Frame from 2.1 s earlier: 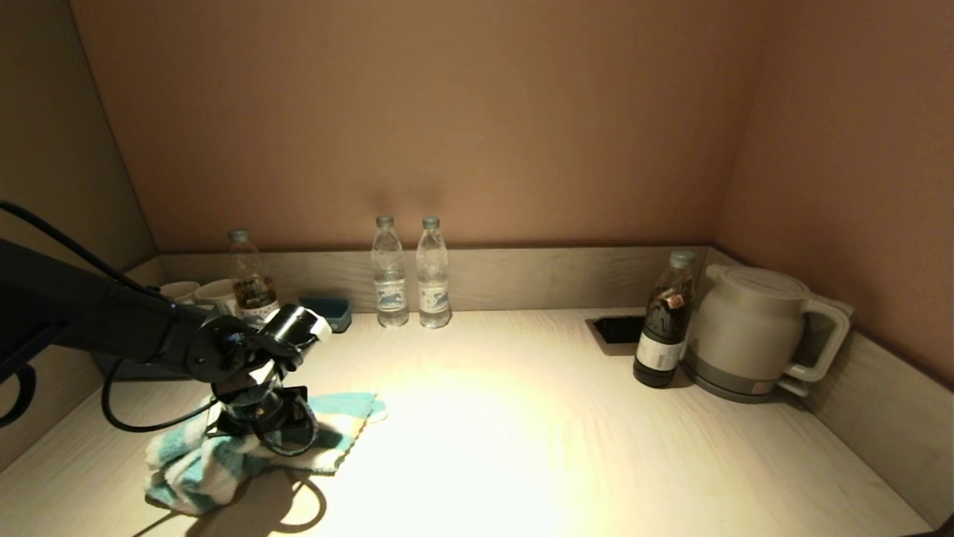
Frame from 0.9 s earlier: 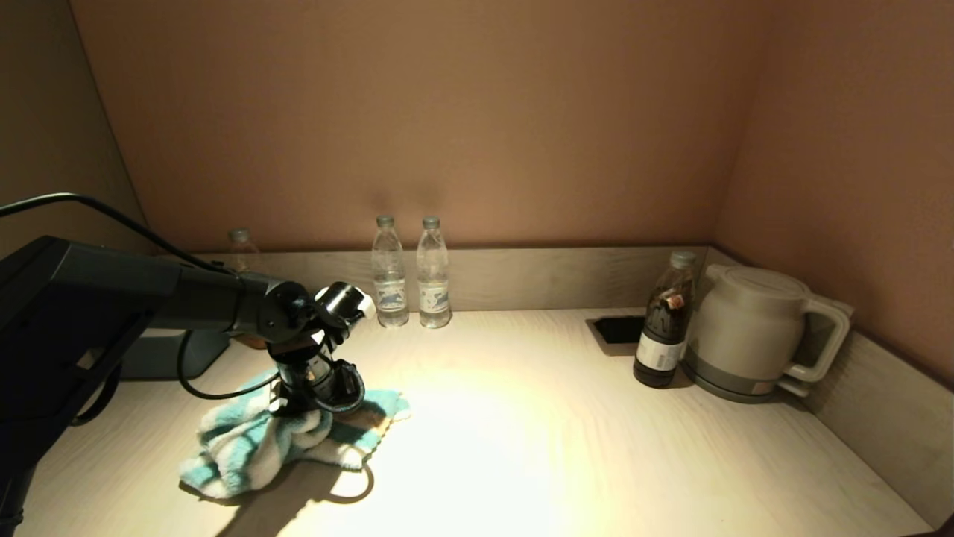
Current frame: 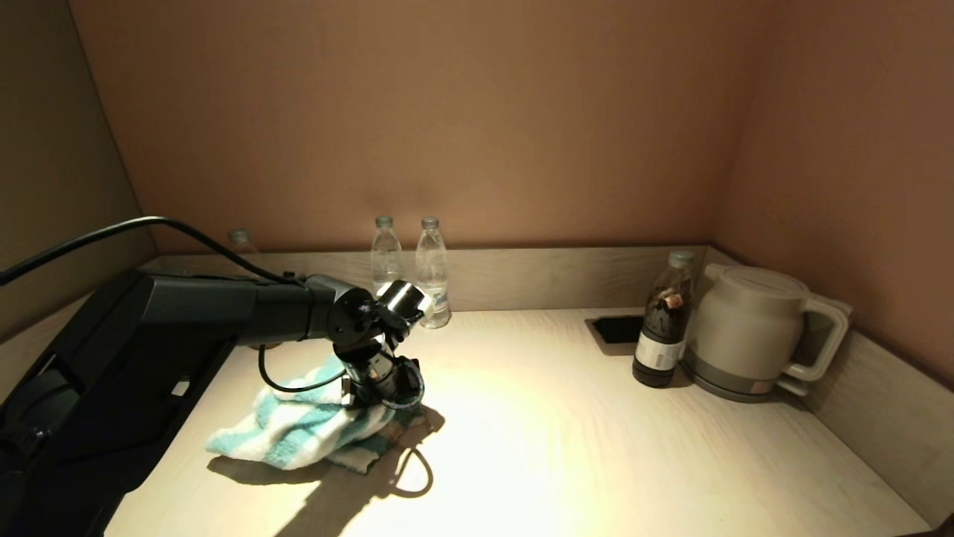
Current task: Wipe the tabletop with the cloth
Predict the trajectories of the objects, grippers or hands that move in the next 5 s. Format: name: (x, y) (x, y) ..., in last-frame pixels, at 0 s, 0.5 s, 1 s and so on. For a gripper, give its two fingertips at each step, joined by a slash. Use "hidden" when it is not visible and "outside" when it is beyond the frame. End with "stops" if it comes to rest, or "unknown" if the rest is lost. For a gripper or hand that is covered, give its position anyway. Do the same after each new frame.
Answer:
teal and white striped cloth: (316, 425) (347, 421) (376, 421) (405, 421) (441, 431) (476, 448) (503, 468) (502, 472) (474, 463) (419, 448) (371, 423)
robot's left gripper: (395, 403)/(399, 402) (434, 400)/(437, 400) (477, 380)/(481, 379) (513, 391)/(517, 391) (551, 413)/(555, 413) (592, 435)/(597, 436) (613, 448)/(618, 450) (585, 458)/(590, 460) (506, 460)/(511, 461) (434, 440)/(438, 440) (387, 413)/(391, 412)

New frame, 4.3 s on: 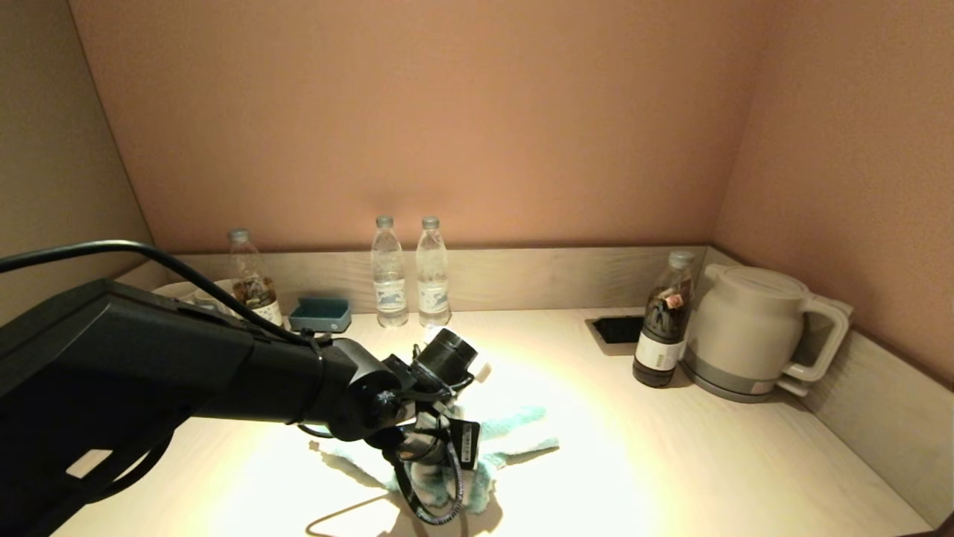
teal and white striped cloth: (435, 456) (387, 431) (338, 406) (304, 380) (323, 350) (343, 320) (363, 312) (383, 338) (402, 364) (412, 377) (414, 376)
robot's left gripper: (450, 446)/(454, 447) (401, 420)/(405, 420) (337, 387)/(341, 387) (310, 346)/(314, 345) (284, 271)/(289, 270) (339, 208)/(343, 207) (433, 187)/(437, 187) (483, 227)/(487, 227) (468, 284)/(471, 285) (448, 306)/(451, 307) (445, 318)/(448, 319)

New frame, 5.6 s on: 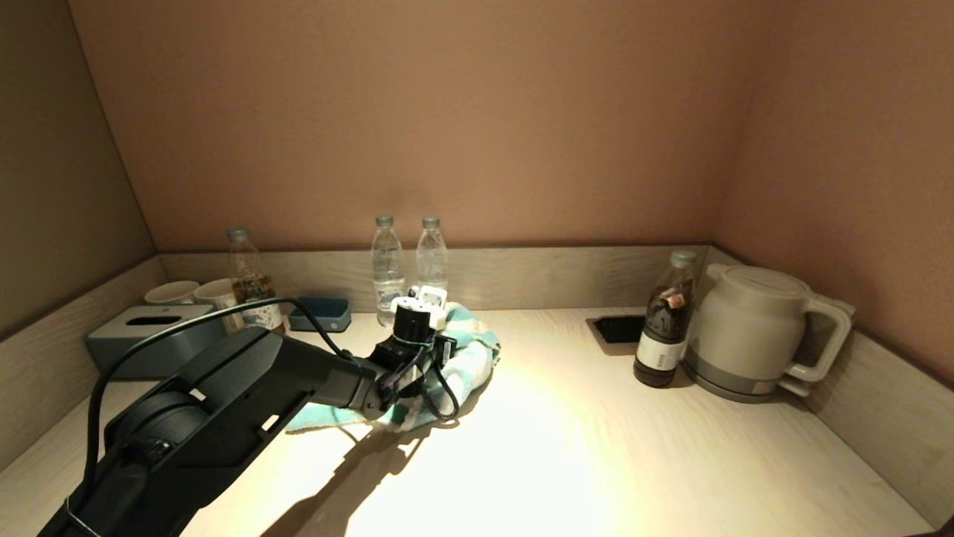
teal and white striped cloth: (410, 377) (407, 379) (398, 380) (375, 381) (352, 383) (332, 380) (345, 383) (368, 381) (392, 379) (415, 379) (435, 385)
robot's left gripper: (433, 326)/(436, 327) (420, 336)/(424, 337) (399, 343)/(403, 344) (362, 344)/(365, 345) (298, 343)/(302, 344) (282, 347)/(286, 348) (344, 328)/(348, 328) (397, 341)/(401, 342) (438, 341)/(442, 341) (476, 338)/(479, 339) (499, 344)/(503, 345)

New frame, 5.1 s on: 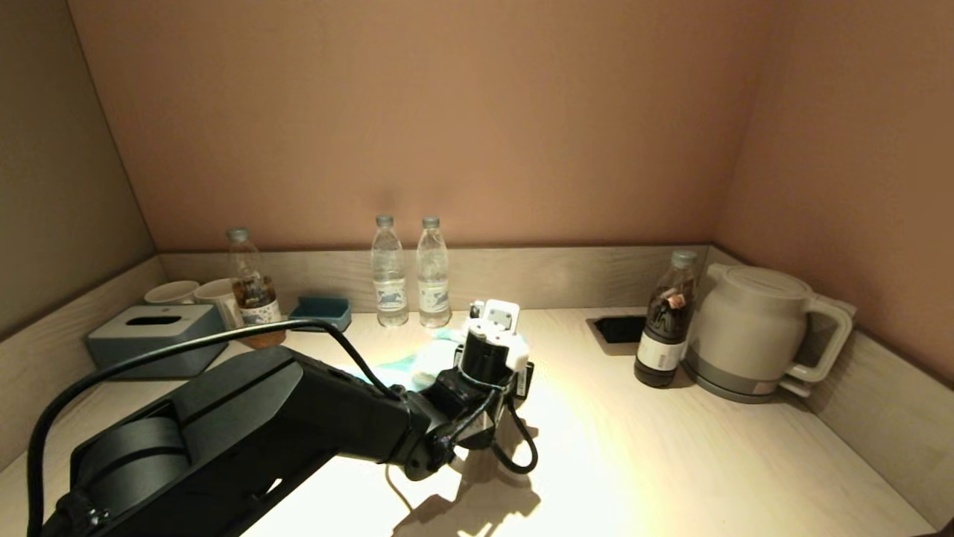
teal and white striped cloth: (440, 386) (444, 398) (438, 403) (432, 429) (431, 437) stops
robot's left gripper: (507, 344)/(511, 345) (543, 306)/(548, 307) (521, 308)/(526, 309) (511, 358)/(516, 359) (505, 387)/(509, 388) (477, 399)/(515, 406) (440, 395)/(511, 400) (372, 369)/(469, 373) (304, 360)/(393, 361) (79, 329)/(84, 329) outside

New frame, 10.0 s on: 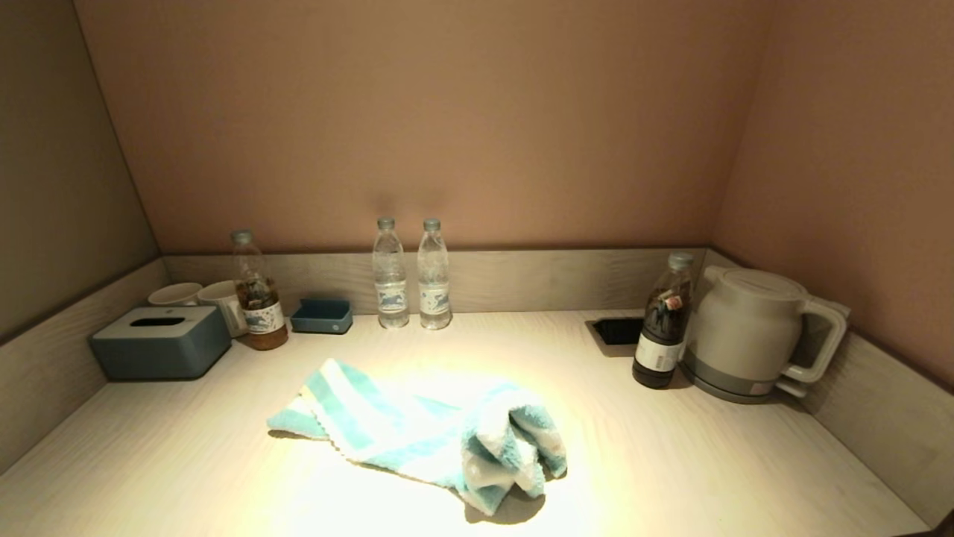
robot's right gripper: outside (952, 412)/(952, 412) (726, 357)/(726, 357) (628, 357)/(629, 357) (593, 359)/(594, 359) (582, 357)/(582, 357) (568, 362)/(572, 363) (514, 381)/(556, 383) (480, 395)/(541, 391) (452, 418)/(522, 406) (458, 417)/(526, 408)

